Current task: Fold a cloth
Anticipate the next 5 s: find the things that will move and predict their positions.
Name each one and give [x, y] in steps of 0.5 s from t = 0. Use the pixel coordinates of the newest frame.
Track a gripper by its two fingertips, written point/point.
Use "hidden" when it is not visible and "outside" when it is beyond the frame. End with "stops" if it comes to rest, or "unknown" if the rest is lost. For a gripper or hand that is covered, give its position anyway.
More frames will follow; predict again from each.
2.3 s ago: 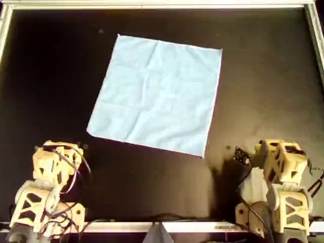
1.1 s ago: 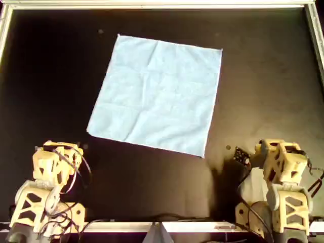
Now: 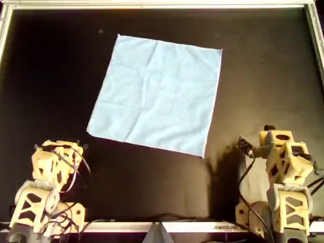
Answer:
left gripper: [76, 145]/[79, 146] [77, 149]/[80, 152] [81, 148]/[84, 152] [84, 139]/[89, 145] [86, 135]/[91, 141] [86, 135]/[92, 142] [88, 132]/[93, 139] [90, 127]/[96, 136] [91, 127]/[96, 135] [93, 131]/[95, 134] [95, 132]/[97, 134]
right gripper: [266, 127]/[270, 126] [233, 136]/[236, 130] [210, 145]/[211, 137] [205, 153]/[203, 144] [201, 157]/[198, 150] [201, 158]/[198, 151] [200, 156]/[198, 148] [197, 153]/[195, 144] [195, 152]/[193, 143] [196, 150]/[196, 146] [199, 147]/[199, 144]

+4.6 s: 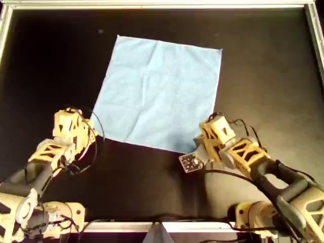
light blue cloth: [158, 96] [158, 95] [159, 96] [159, 91] [160, 87] [160, 83] [161, 79] [161, 75] [161, 71] stops
left gripper: [93, 132]/[95, 134] [95, 133]/[97, 135] [100, 142]/[102, 144] [102, 131]/[104, 133] [104, 119]/[106, 121] [106, 107]/[108, 109] [108, 91]/[110, 93] [109, 76]/[111, 78] [110, 65]/[112, 67] [107, 60]/[109, 62] [106, 59]/[109, 61]
right gripper: [196, 149]/[196, 147] [199, 146]/[200, 143] [212, 138]/[212, 135] [212, 126]/[213, 123] [212, 114]/[213, 111] [213, 102]/[214, 99] [210, 84]/[211, 82] [208, 67]/[209, 65] [210, 55]/[212, 53] [206, 53]/[208, 51] [206, 57]/[208, 54]

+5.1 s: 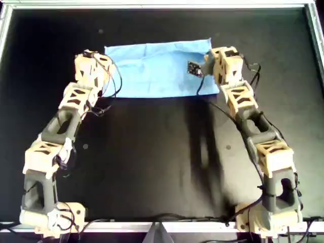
left gripper: [106, 59]/[109, 61] [104, 54]/[108, 56] [101, 50]/[107, 52] [73, 87]/[77, 89] [71, 130]/[75, 132] [76, 124]/[80, 125] [84, 124]/[88, 127] [92, 112]/[96, 118] [95, 96]/[101, 106] [100, 88]/[106, 101] [104, 85]/[109, 99]
right gripper: [206, 57]/[208, 54] [208, 48]/[212, 42] [211, 38]/[216, 30] [250, 76]/[256, 72] [252, 114]/[257, 110] [250, 114]/[255, 111] [238, 124]/[242, 119] [222, 116]/[224, 107] [216, 104]/[218, 95] [215, 98]/[217, 89] [213, 95]/[215, 85]

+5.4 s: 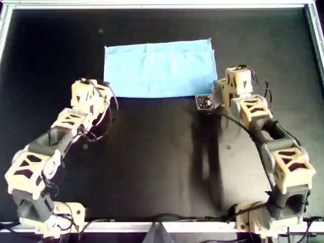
light blue cloth: [160, 70] [160, 70] [161, 71] [161, 72] [161, 78] [160, 91] [161, 104] [157, 112] [155, 113] stops
left gripper: [108, 83]/[111, 98] [108, 88]/[111, 96] [110, 93]/[111, 95] [109, 94]/[110, 96] [104, 96]/[106, 98] [101, 111]/[103, 113] [99, 124]/[101, 126] [96, 131]/[98, 133] [97, 129]/[97, 137] [97, 133]/[96, 144] [80, 126]/[84, 130]
right gripper: [212, 93]/[214, 83] [213, 91]/[214, 85] [214, 90]/[215, 88] [214, 91]/[215, 88] [218, 94]/[219, 91] [220, 106]/[221, 104] [222, 122]/[223, 119] [226, 129]/[227, 127] [226, 129]/[226, 126] [224, 129]/[225, 125] [229, 123]/[231, 119]

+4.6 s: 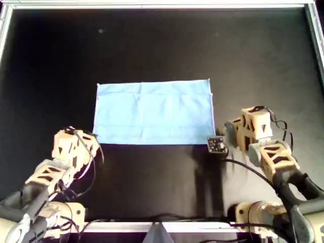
light blue cloth: [154, 113] [154, 113] [154, 113] [154, 113] [154, 113] [154, 113] [154, 113] [154, 113] [157, 115] [162, 116] [160, 115]
left gripper: [96, 135]/[96, 145] [76, 124]/[81, 127] [62, 127]/[66, 127] [65, 124]/[69, 124] [71, 125]/[74, 125] stops
right gripper: [224, 129]/[225, 125] [230, 121]/[233, 118] [235, 126]/[238, 123] [238, 125]/[242, 121] [223, 140]/[225, 134] [217, 147]/[216, 140] [213, 141]/[212, 132] [209, 140]/[207, 132] [212, 138]/[211, 135] [218, 135]/[218, 133] [207, 132]/[208, 130]

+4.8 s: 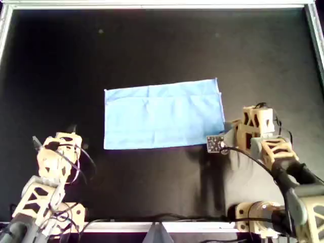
light blue cloth: [165, 116] [154, 115] [143, 114] [136, 114] [133, 117] stops
left gripper: [73, 125]/[76, 126] [73, 125]/[76, 126] [73, 125]/[76, 126] [73, 125]/[76, 126] [73, 125]/[76, 126] [73, 125]/[76, 126] [73, 125]/[76, 126] [73, 125]/[76, 126] [73, 125]/[76, 126] [71, 125]/[74, 126] [62, 125]/[66, 126]
right gripper: [221, 135]/[221, 132] [187, 128]/[187, 126] [152, 122]/[153, 120] [126, 121]/[127, 119] [114, 130]/[115, 127] [111, 139]/[111, 136] [110, 141]/[106, 133] [128, 124]/[125, 116] [208, 66]/[209, 59] [262, 84]/[265, 80] [270, 106]/[274, 103]

